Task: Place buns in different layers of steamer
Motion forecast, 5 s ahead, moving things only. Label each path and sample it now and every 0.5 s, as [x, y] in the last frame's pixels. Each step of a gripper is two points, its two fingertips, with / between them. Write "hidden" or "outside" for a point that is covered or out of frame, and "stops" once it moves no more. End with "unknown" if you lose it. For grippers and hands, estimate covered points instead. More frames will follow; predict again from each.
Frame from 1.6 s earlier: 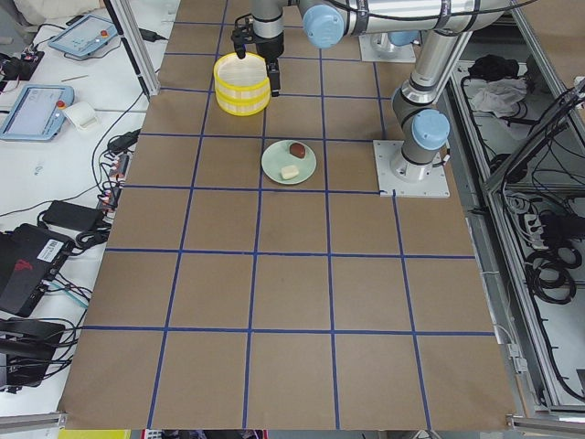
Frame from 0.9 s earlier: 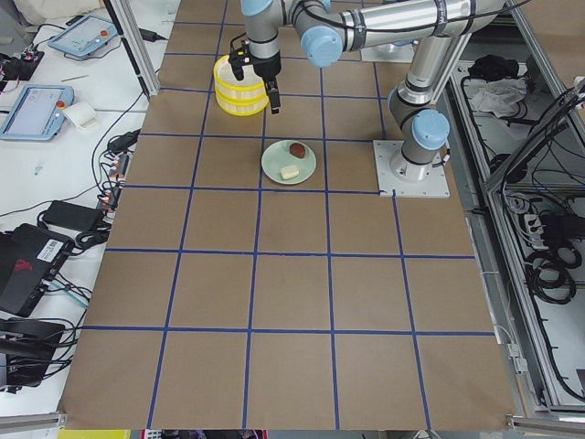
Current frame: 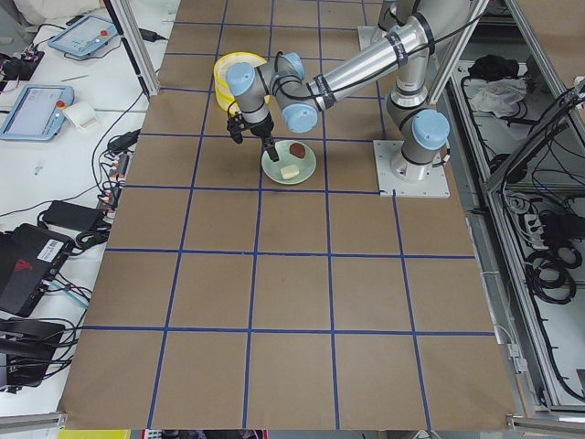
white bun: [290, 172] [290, 172] [290, 172] [290, 172] [290, 172] [289, 172] [288, 170] [287, 169] [273, 162] [257, 154] [248, 149]
robot's left gripper: [276, 160]/[269, 142] [284, 172]/[278, 154] [286, 176]/[280, 159] [286, 179]/[280, 162] [286, 180]/[280, 163] [288, 179]/[282, 163] [287, 177]/[283, 166] [283, 171]/[282, 169] [269, 163]/[268, 162] [247, 154]/[247, 153] [240, 150]/[239, 148]
robot's right gripper: outside outside outside outside outside outside [256, 2]/outside [242, 30]/[242, 18] [238, 53]/[239, 42] [241, 61]/[242, 51] [243, 62]/[243, 57]

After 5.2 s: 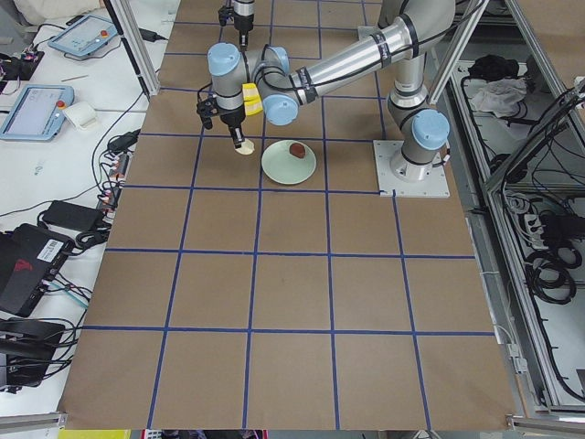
white bun: [245, 146] [238, 119] [230, 91] [230, 89] [229, 86] stops
yellow steamer layer: [243, 70] [243, 53] [242, 36] [243, 31] [244, 26] [244, 22] [244, 23] [244, 22] [243, 21] [243, 33] [243, 46]
robot's left gripper: [237, 145]/[236, 144] [229, 125]/[229, 123] [226, 91]/[225, 90] [225, 77]/[225, 76] [230, 81]/[230, 79] [234, 86]/[230, 66] [239, 104]/[234, 85] [255, 127]/[249, 108] [272, 143]/[270, 124] [285, 144]/[286, 125] [289, 148]/[291, 129]
robot's right gripper: [243, 59]/[243, 57] [242, 44]/[242, 43] [241, 20]/[241, 19] [241, 10]/[241, 9] [242, 9]/[242, 8] [242, 9]/[242, 8] [242, 9]/[242, 8] [242, 8]/[242, 7] [242, 7]/[242, 6] [245, 12]/[245, 11] [249, 33]/[249, 31]

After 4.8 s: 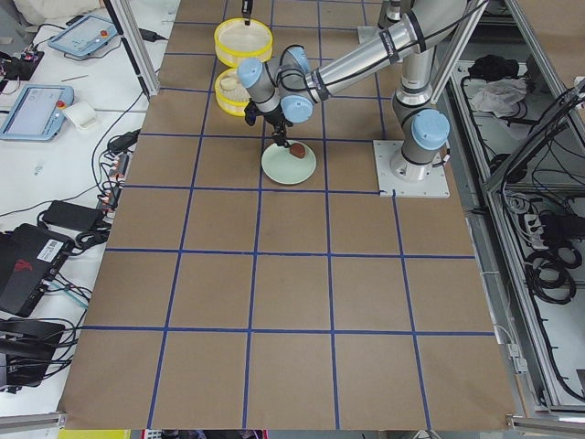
brown bun: [297, 150] [297, 150] [297, 150] [297, 150] [297, 150] [297, 150] [297, 150] [292, 148] [286, 145] [277, 140] [261, 132]
yellow steamer layer: [243, 42] [243, 55] [242, 67] [243, 74] stops
robot's left gripper: [288, 146]/[291, 127] [288, 152]/[291, 133] [288, 158]/[291, 140] [290, 156]/[293, 137] [293, 156]/[295, 142] [294, 156]/[296, 143] [294, 157]/[296, 143] [295, 154]/[295, 146] [289, 150]/[289, 147] [272, 139]/[272, 137] [258, 130]/[258, 129]
robot's right gripper: [247, 26]/[248, 24] [247, 45]/[248, 44] [251, 56]/[251, 55] stops

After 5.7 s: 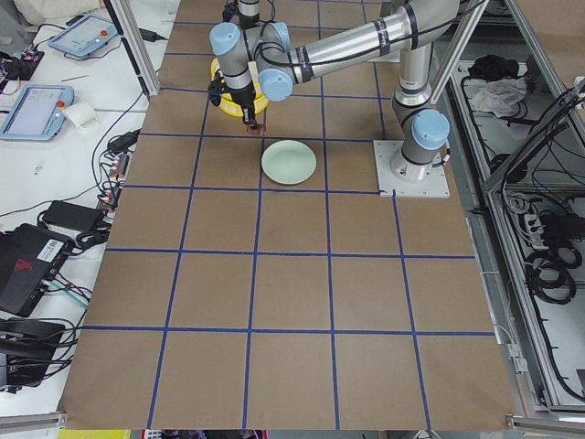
brown bun: [256, 129] [256, 129] [256, 129] [257, 129] [257, 129] [258, 130] [258, 130] [258, 130] [251, 114] [244, 100] [240, 87]
robot's left gripper: [254, 128]/[255, 127] [254, 128]/[254, 127] [255, 128]/[255, 127] [255, 128]/[255, 127] [255, 129]/[255, 127] [255, 129]/[255, 128] [256, 130]/[256, 128] [257, 130]/[257, 129] [254, 127]/[254, 126] [241, 98]/[241, 96] [232, 66]/[232, 64]
robot's right gripper: [249, 57]/[250, 56] [250, 58]/[250, 57] [252, 58]/[253, 57] [252, 58]/[252, 57] [251, 59]/[252, 58] [252, 59]/[252, 58] [252, 60]/[253, 59] [252, 61]/[253, 59] [246, 50]/[254, 38] [257, 10]/outside outside

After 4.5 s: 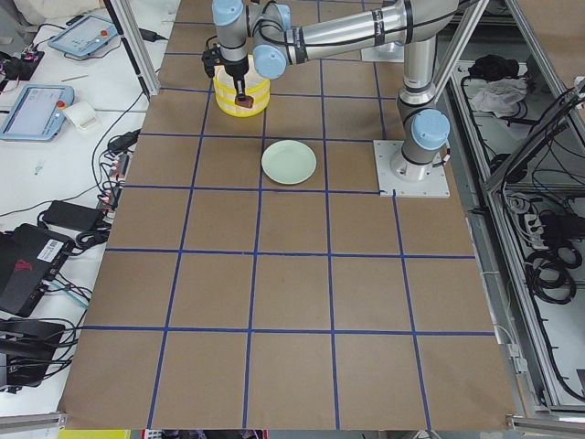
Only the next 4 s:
brown bun: [244, 101] [240, 88] [236, 76] [235, 76] [235, 81] stops
robot's left gripper: [243, 101]/[242, 100] [233, 67]/[232, 66] [232, 66]/[232, 65] [236, 72]/[233, 62] [239, 74]/[233, 54] [245, 98]/[242, 79] [261, 105]/[259, 88] [272, 98]/[269, 81] [276, 95]/[272, 78]
robot's right gripper: [256, 13]/[262, 1] outside outside outside stops

